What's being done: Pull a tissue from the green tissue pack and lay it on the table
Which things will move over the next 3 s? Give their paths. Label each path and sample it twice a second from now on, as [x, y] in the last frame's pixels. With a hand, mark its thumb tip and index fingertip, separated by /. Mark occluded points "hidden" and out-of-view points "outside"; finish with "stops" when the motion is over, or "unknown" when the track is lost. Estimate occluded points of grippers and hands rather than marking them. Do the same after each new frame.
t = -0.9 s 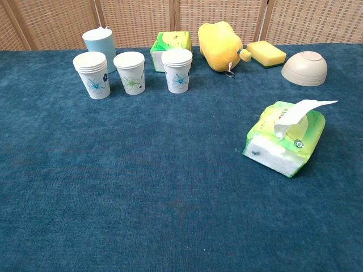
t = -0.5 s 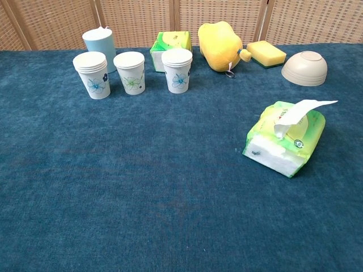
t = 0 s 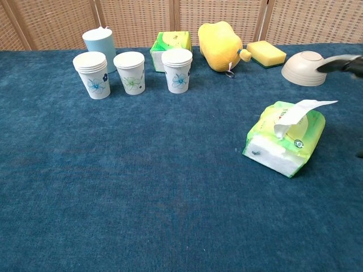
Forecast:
white tissue: [296, 115] [297, 110] [283, 87] [228, 37] [149, 102] [189, 162] [189, 162]
silver robot hand: [357, 155]/[317, 69] [316, 110]/[294, 86] [284, 47]/[269, 53] outside [136, 74]/[116, 59] [178, 103]/[119, 27] outside

